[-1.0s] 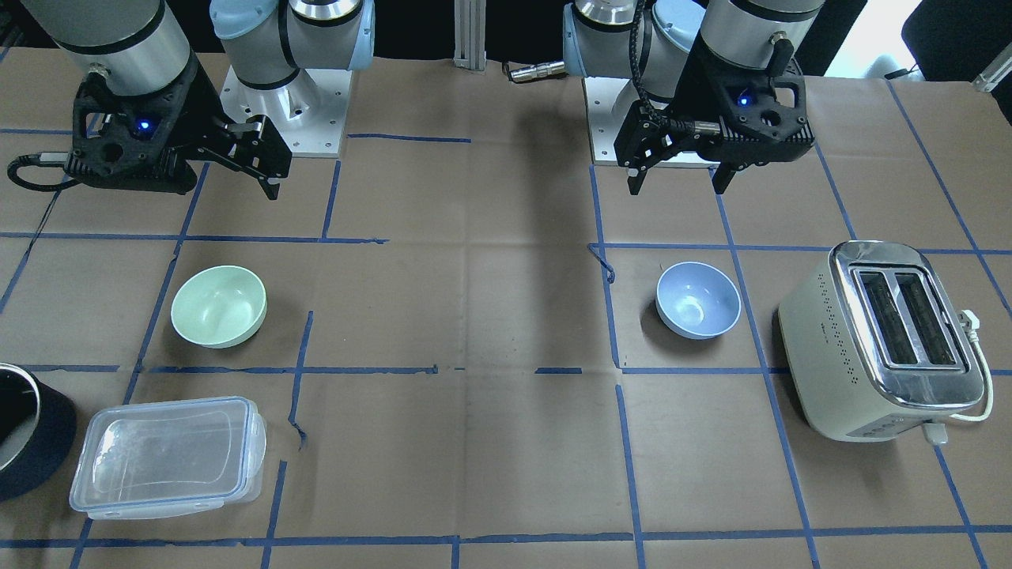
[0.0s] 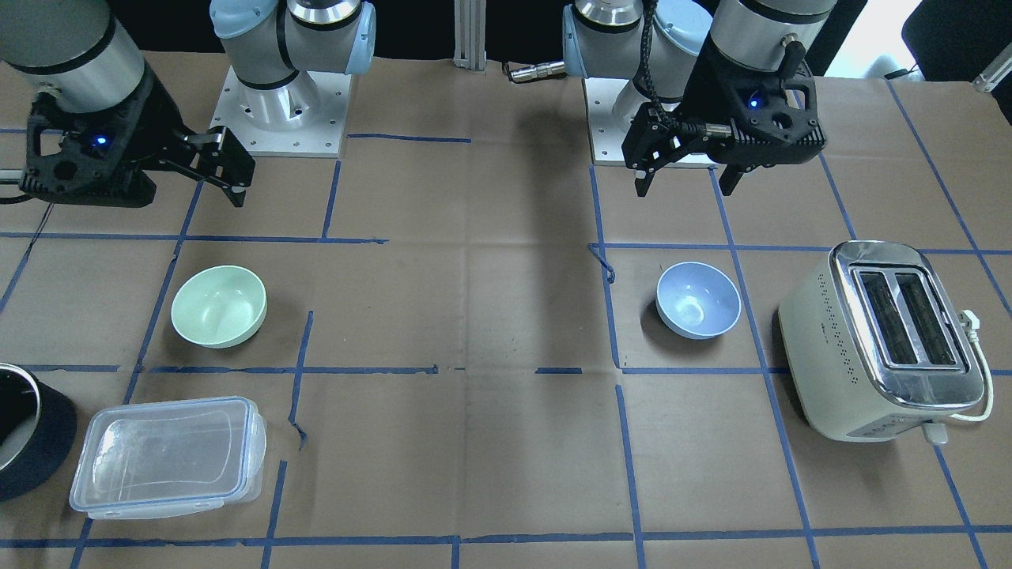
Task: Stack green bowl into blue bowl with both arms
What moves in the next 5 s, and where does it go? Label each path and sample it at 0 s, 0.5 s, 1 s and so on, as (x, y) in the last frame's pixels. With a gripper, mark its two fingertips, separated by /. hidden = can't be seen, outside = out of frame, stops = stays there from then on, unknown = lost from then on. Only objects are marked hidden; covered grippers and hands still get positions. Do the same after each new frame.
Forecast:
green bowl: (218, 307) (218, 307) (218, 307) (218, 307) (218, 307) (218, 307) (209, 301) (188, 286) (160, 243) (161, 236) (174, 243)
blue bowl: (697, 300) (697, 300) (697, 300) (697, 300) (697, 304) (689, 315) (613, 339) (487, 367) (475, 373) stops
robot's left gripper: (718, 194)/(641, 195) (712, 235)/(647, 240) (690, 283)/(634, 282) (680, 301)/(631, 297) (667, 306)/(644, 305) (650, 312)/(647, 312) (542, 341)/(539, 341) (445, 357)/(442, 356) (436, 354)/(427, 352) (451, 344)/(408, 334) (550, 288)/(480, 276)
robot's right gripper: (229, 201)/(147, 197) (143, 208)/(63, 209) (131, 247)/(60, 248) (184, 282)/(122, 285) (212, 290)/(155, 294) (209, 295)/(167, 297) (187, 299)/(182, 299) (147, 288)/(144, 288) (113, 244)/(109, 245) (104, 230)/(101, 231) (125, 241)/(122, 241)

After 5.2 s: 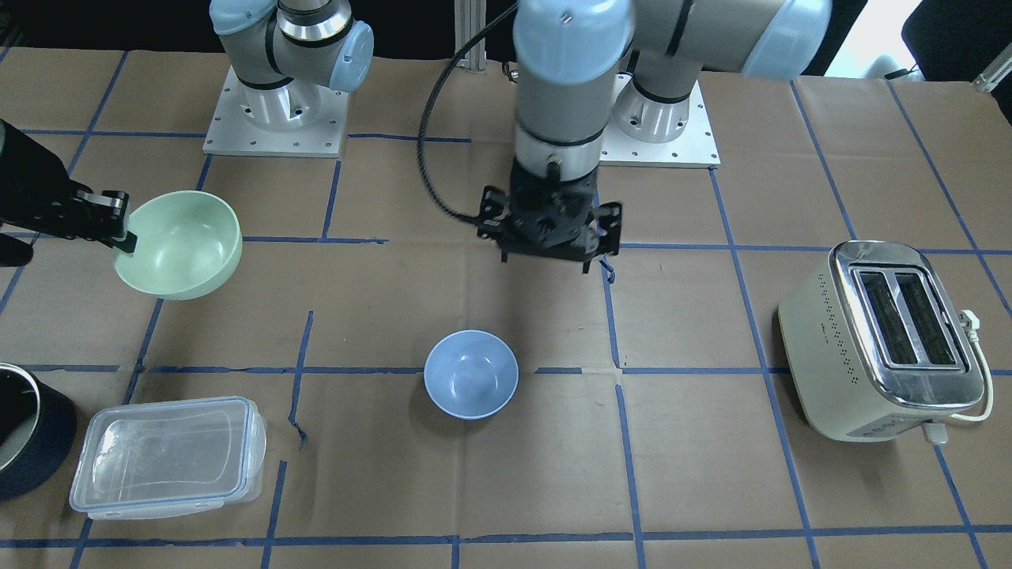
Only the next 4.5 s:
green bowl: (179, 245) (334, 283) (448, 315) (456, 333) (464, 351) (471, 367) stops
robot's left gripper: (600, 253)/(526, 244) (678, 216)/(601, 210) (683, 215)/(605, 209) (685, 214)/(607, 209) stops
robot's right gripper: (148, 251)/(145, 251) (283, 285)/(280, 284) (421, 304)/(418, 303) (435, 336)/(432, 336) (427, 348)/(425, 348) (430, 356)/(426, 355) (434, 359)/(378, 347) (333, 277)/(261, 268) (278, 195)/(200, 186) (280, 186)/(202, 177)

